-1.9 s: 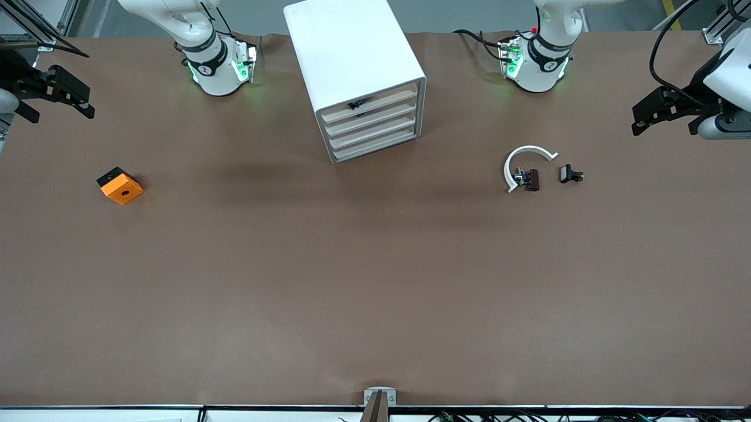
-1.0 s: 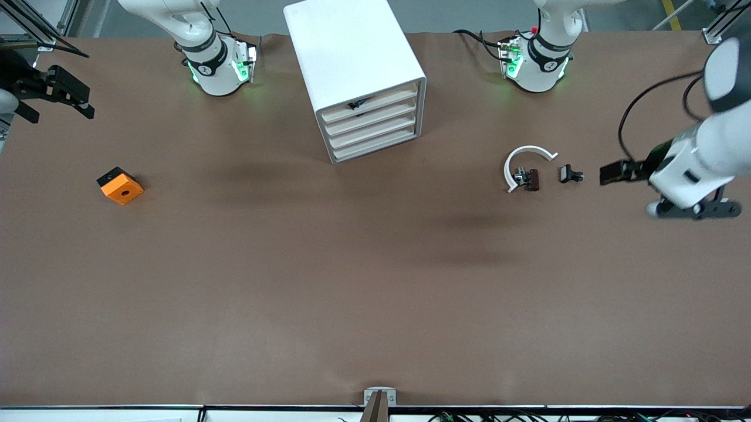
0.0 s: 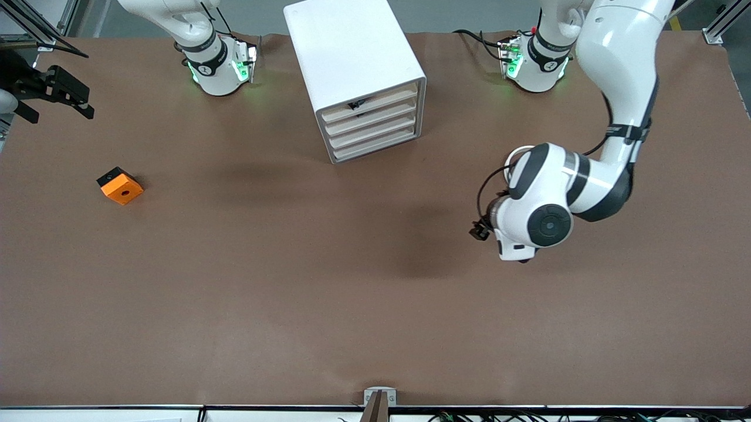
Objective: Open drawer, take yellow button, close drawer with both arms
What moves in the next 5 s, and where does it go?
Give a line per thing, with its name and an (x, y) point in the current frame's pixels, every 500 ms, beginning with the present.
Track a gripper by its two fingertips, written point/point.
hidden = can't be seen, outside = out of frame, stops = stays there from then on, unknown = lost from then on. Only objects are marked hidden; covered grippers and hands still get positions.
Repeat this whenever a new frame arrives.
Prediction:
robot's left gripper: (476, 221)/(497, 195) (445, 209)/(452, 176) (421, 183)/(425, 152) (399, 158)/(401, 129) (391, 140)/(390, 115) (391, 121)/(391, 102) (389, 111)/(389, 95) (389, 102)/(389, 102) (398, 115)/(398, 115) (390, 109)/(390, 103) (384, 106)/(384, 91)
robot's right gripper: (40, 120)/(91, 115) (41, 120)/(92, 115) (41, 120)/(92, 115) (38, 119)/(90, 115) (42, 126)/(94, 121) (58, 131)/(111, 123) (97, 124)/(149, 118) (111, 120)/(162, 116) (135, 116)/(186, 112) (156, 107)/(205, 109) (162, 107)/(210, 109)

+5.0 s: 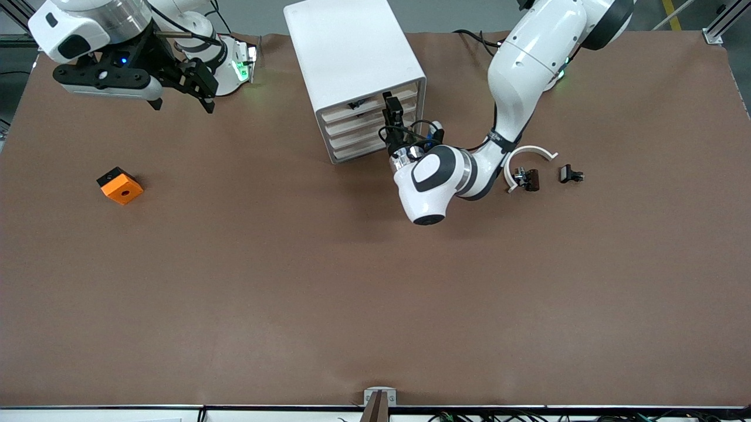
white top drawer: (360, 74) (360, 74) (369, 95) (376, 116) (381, 130) stops
yellow-capped push button: (363, 97) (363, 97) (371, 113) (380, 134) (386, 148) (386, 148) (386, 148) (386, 148) (386, 148) (386, 148) (328, 158)
robot's left gripper: (384, 107)/(384, 91) (382, 97)/(382, 94) (393, 116)/(393, 112) (405, 141)/(405, 137) (414, 157)/(414, 150) (447, 200)/(448, 174) (492, 225)/(497, 191) (508, 237)/(517, 200) (522, 249)/(531, 211) (507, 242)/(527, 209) (490, 235)/(514, 205)
robot's right gripper: (162, 106)/(210, 109) (161, 108)/(209, 111) (197, 100)/(240, 112) (283, 105)/(321, 125) (330, 126)/(363, 147) (351, 150)/(379, 173) (370, 145)/(398, 166) (374, 137)/(402, 157) (363, 141)/(391, 162) (374, 146)/(386, 155) (362, 151)/(374, 160)

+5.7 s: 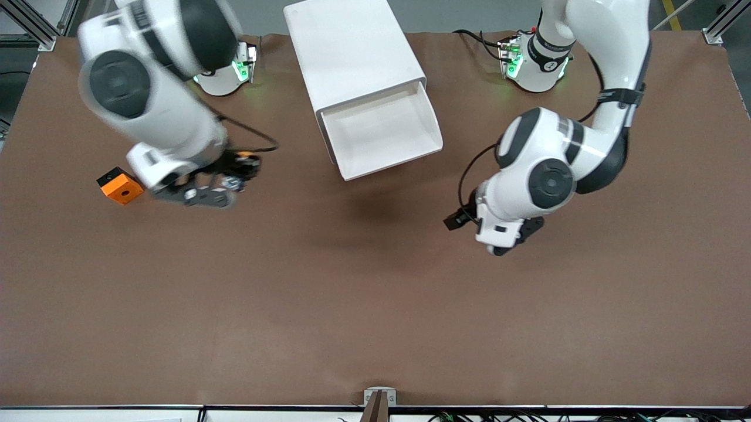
white top drawer: (381, 130) (381, 129) (377, 120) (367, 93) (361, 78) stops
yellow-capped push button: (238, 173) (142, 211) (101, 230) (113, 238) (131, 240) (137, 241) (142, 243) stops
robot's left gripper: (451, 219)/(480, 198) (405, 188)/(436, 174) (385, 163)/(417, 153) (372, 134)/(403, 125) (366, 120)/(396, 110) (366, 118)/(396, 108) (393, 156)/(423, 143) (445, 209)/(474, 188) (490, 242)/(516, 215) (560, 258)/(587, 232) (596, 220)/(629, 195)
robot's right gripper: (233, 172)/(252, 174) (134, 213)/(152, 212) (95, 228)/(112, 227) (102, 242)/(117, 240) (130, 242)/(144, 240) (131, 244)/(144, 242) (135, 246)/(148, 243) (133, 246)/(149, 243) (114, 249)/(147, 243) (108, 240)/(143, 235) (122, 205)/(159, 204)

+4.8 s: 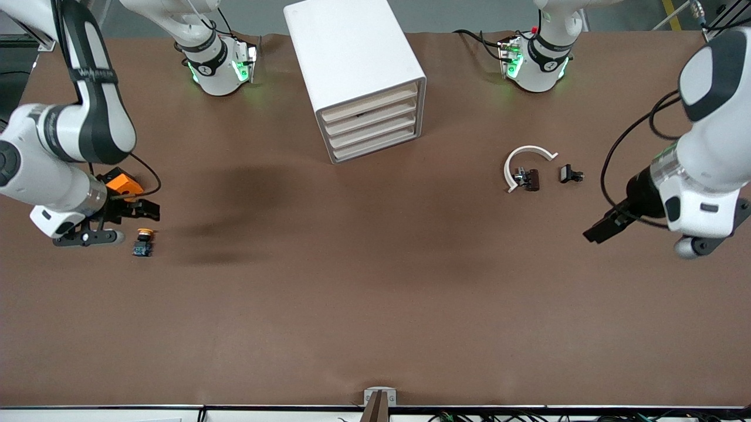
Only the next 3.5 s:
robot's left gripper: (587, 238)/(617, 211) (619, 195)/(662, 178) (667, 150)/(720, 146) (666, 130)/(719, 128) (657, 129)/(708, 129) (632, 128)/(683, 130) stops
robot's right gripper: (120, 221)/(156, 218) (113, 184)/(153, 182) (85, 161)/(129, 158) (47, 145)/(96, 144) (44, 145)/(93, 145) (34, 145)/(83, 146) (44, 146)/(93, 146) (48, 147)/(96, 146)

